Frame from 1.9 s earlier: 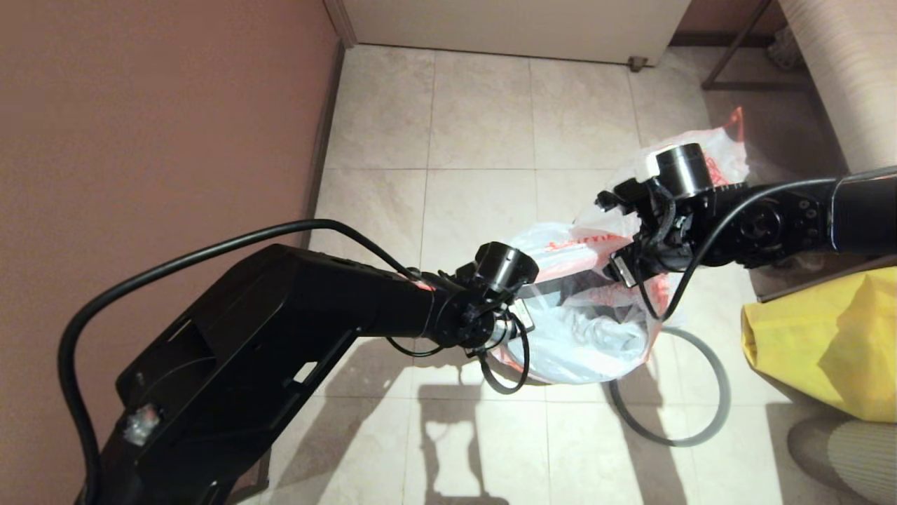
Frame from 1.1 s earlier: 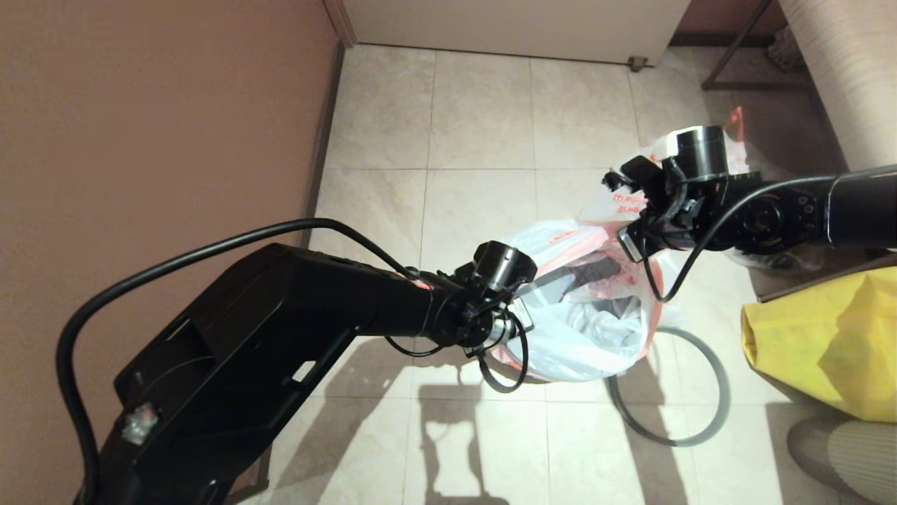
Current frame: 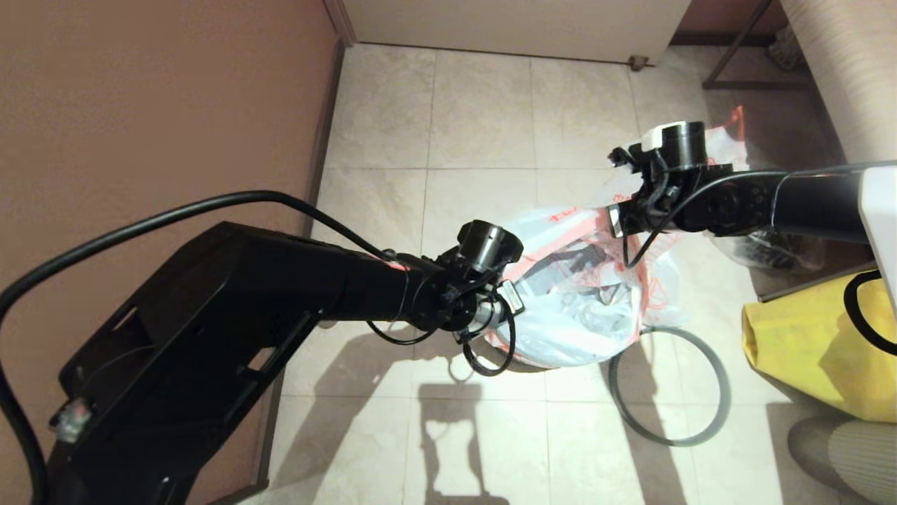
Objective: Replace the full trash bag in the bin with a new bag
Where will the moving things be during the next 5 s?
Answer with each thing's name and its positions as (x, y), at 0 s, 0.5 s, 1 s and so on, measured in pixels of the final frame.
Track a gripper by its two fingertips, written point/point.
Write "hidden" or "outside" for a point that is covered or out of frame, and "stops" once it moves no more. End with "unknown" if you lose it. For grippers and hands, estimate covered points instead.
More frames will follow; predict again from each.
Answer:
white plastic bag with red print: (556, 286) (537, 256) (533, 249) (533, 247) (540, 262) (545, 274) (545, 268) (542, 264) (531, 256) (523, 247) (522, 245)
dark round trash bin: (547, 296) (522, 274) (517, 269) (517, 269) (527, 278) (533, 285) (533, 282) (529, 279) (518, 271) (510, 265) (511, 266)
robot's left gripper: (496, 315)/(502, 313) (467, 283)/(472, 280) (462, 280)/(467, 277) (461, 278)/(466, 275) (477, 297)/(482, 294) (479, 305)/(484, 302) (476, 302)/(482, 299) (472, 294)/(477, 291) (457, 284)/(462, 280) (455, 281)/(459, 277) (462, 278)/(466, 274)
robot's right gripper: (626, 211)/(627, 211) (623, 209)/(624, 209) (607, 217)/(609, 217) (602, 212)/(603, 212) (617, 194)/(618, 194) (616, 218)/(617, 218) (593, 225)/(623, 224) (596, 235)/(648, 236) (595, 236)/(656, 242) (565, 240)/(624, 255) (569, 251)/(602, 259)

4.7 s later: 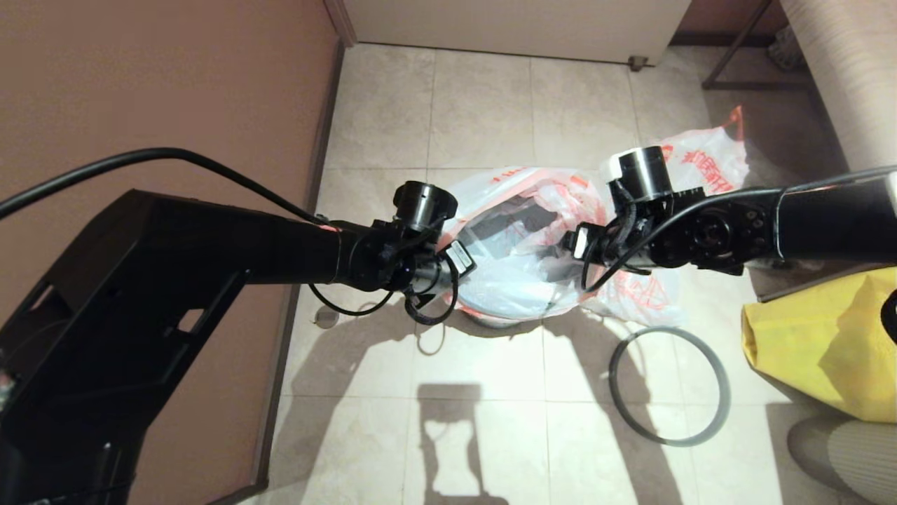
white plastic bag with red print: (523, 245) (522, 244) (518, 253) (514, 262) (512, 275) (512, 284) (510, 294) (504, 322) stops
dark round trash bin: (510, 265) (511, 266) (513, 273) (512, 280) (510, 288) (509, 292) (507, 301) (502, 325) stops
robot's left gripper: (456, 279)/(461, 276) (464, 277)/(469, 274) (466, 279)/(471, 276) (449, 280)/(481, 260) (435, 277)/(480, 249) (434, 275)/(486, 245) (383, 280)/(450, 280) (332, 271)/(399, 293) (364, 295)/(420, 329) (392, 291)/(445, 327) (410, 306)/(442, 329)
robot's right gripper: (561, 243)/(621, 257) (579, 255)/(591, 258) (587, 273)/(593, 274) (586, 276)/(592, 276) (587, 288)/(593, 288) (586, 293)/(592, 293) (586, 298)/(592, 298) (575, 310)/(580, 309) stops

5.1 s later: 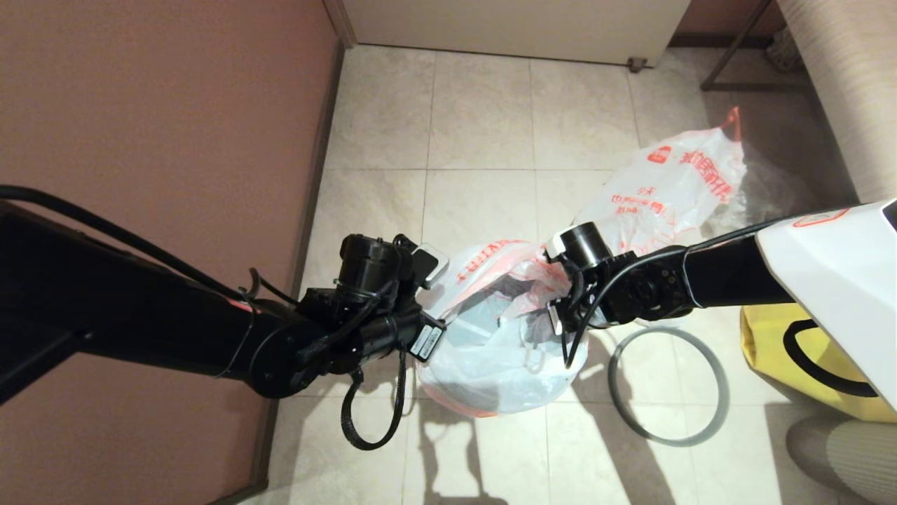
white plastic bag with red print: (502, 328) (499, 327) (497, 326) (495, 326) (493, 327) (492, 334) (491, 347) (496, 355) (493, 324) (489, 287) (489, 271)
dark round trash bin: (500, 331) (499, 330) (497, 329) (495, 329) (494, 331) (494, 341) (494, 352) (496, 356) (493, 328) (489, 296) (490, 280)
robot's left gripper: (414, 304)/(439, 322) (413, 282)/(414, 283) (397, 305)/(398, 306) (416, 267)/(417, 267) (426, 258)/(427, 258) (415, 249)/(416, 249) (424, 257)/(425, 257) (413, 278)/(414, 278) (404, 258)/(420, 255) (394, 258)/(439, 254) (399, 259)/(455, 255)
robot's right gripper: (570, 315)/(575, 313) (570, 316)/(575, 314) (570, 304)/(575, 303) (571, 304)/(576, 303) (568, 305)/(573, 304) (562, 314)/(567, 312) (557, 332)/(562, 329) (556, 325)/(561, 322) (557, 298)/(562, 296) (554, 264)/(560, 263) (538, 252)/(560, 250)

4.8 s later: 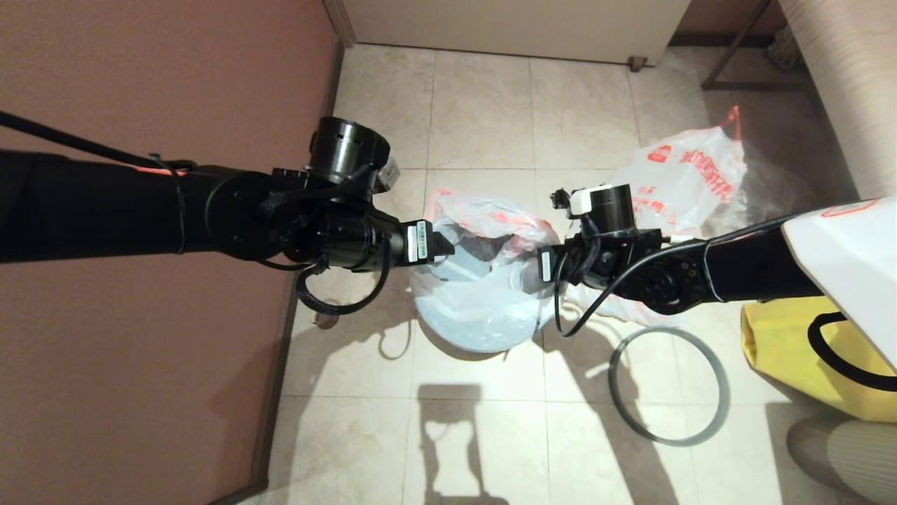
white plastic bag with red print: (486, 272) (493, 269) (506, 262) (506, 262) (506, 262) (471, 293) (502, 269) (519, 264) stops
dark round trash bin: (488, 282) (493, 277) (503, 268) (503, 268) (503, 268) (477, 299) (499, 278) (505, 270) stops
robot's left gripper: (396, 256)/(449, 251) (400, 261)/(459, 257) (413, 267)/(466, 265) (481, 251)/(482, 251) (503, 265)/(504, 266) (467, 303)/(468, 304) (478, 272)/(478, 272) (489, 278)/(490, 279) (482, 300)/(483, 300) (523, 320)/(524, 320) (610, 276)/(611, 275)
robot's right gripper: (548, 253)/(555, 253) (535, 253)/(573, 250) (583, 267)/(627, 268) (653, 273)/(654, 273) (648, 255)/(649, 256) (656, 243)/(656, 244) (658, 243)/(659, 244) (657, 260)/(658, 261) (649, 299)/(650, 300) (612, 292)/(614, 292) (596, 286)/(597, 286)

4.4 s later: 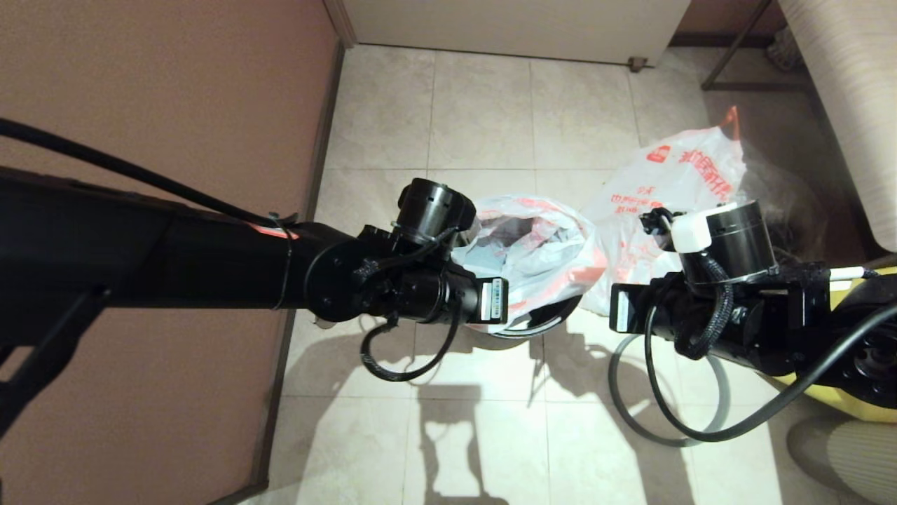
robot's left gripper: (499, 310)/(500, 310) (599, 279)/(601, 279) (640, 274)/(642, 273) (587, 223)/(589, 222) (459, 240)/(461, 240) (451, 237)/(452, 236) (459, 228)/(460, 228) (462, 230)/(464, 229) (465, 226)/(467, 225) (466, 225)/(468, 225) (472, 230)/(473, 230)
robot's right gripper: (621, 297)/(622, 297) (595, 287)/(597, 287) (605, 291)/(606, 291) (615, 276)/(617, 276) (561, 246)/(563, 246) (522, 291)/(523, 290) (504, 297)/(540, 297) (501, 304)/(554, 304) (505, 310)/(549, 310) (527, 312)/(528, 312) (544, 310)/(545, 310)

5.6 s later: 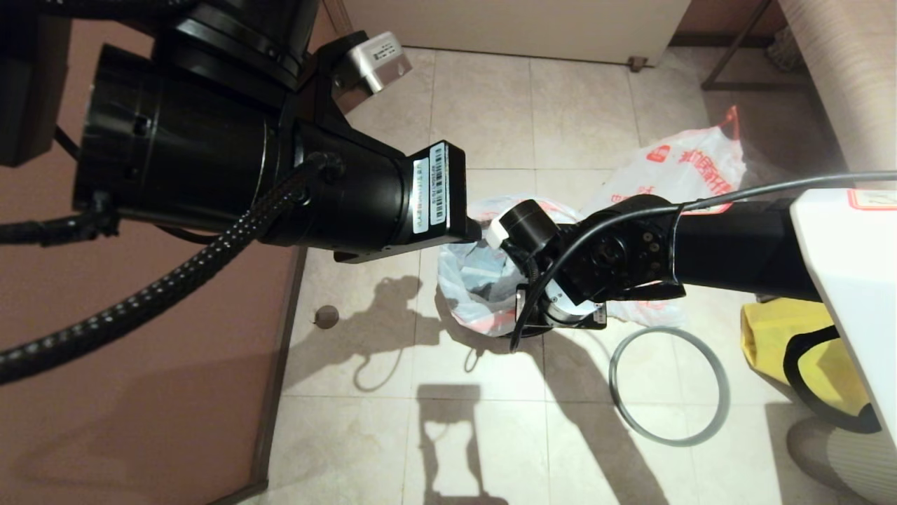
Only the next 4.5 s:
white plastic bag with red print: (517, 265) (515, 266) (514, 267) (514, 267) (515, 269) (518, 273) (520, 277) (525, 290) (529, 295) (530, 296)
dark round trash bin: (506, 269) (506, 269) (506, 269) (506, 269) (507, 270) (508, 271) (509, 272) (517, 281) stops
robot's left gripper: (476, 234)/(477, 234) (477, 234)/(479, 234) (485, 237)/(487, 237) (487, 238)/(489, 238) (486, 237)/(488, 237) (486, 236)/(488, 236) (488, 238)/(490, 238) (487, 237)/(489, 236) (496, 249)/(498, 249) (498, 252)/(499, 251)
robot's right gripper: (549, 311)/(554, 311) (520, 300)/(562, 305) (517, 289)/(557, 294) (532, 302)/(533, 302) (563, 315)/(564, 315) (563, 340)/(564, 340) (556, 352)/(589, 352) (572, 366)/(633, 366) (561, 334)/(627, 344) (648, 356)/(669, 359)

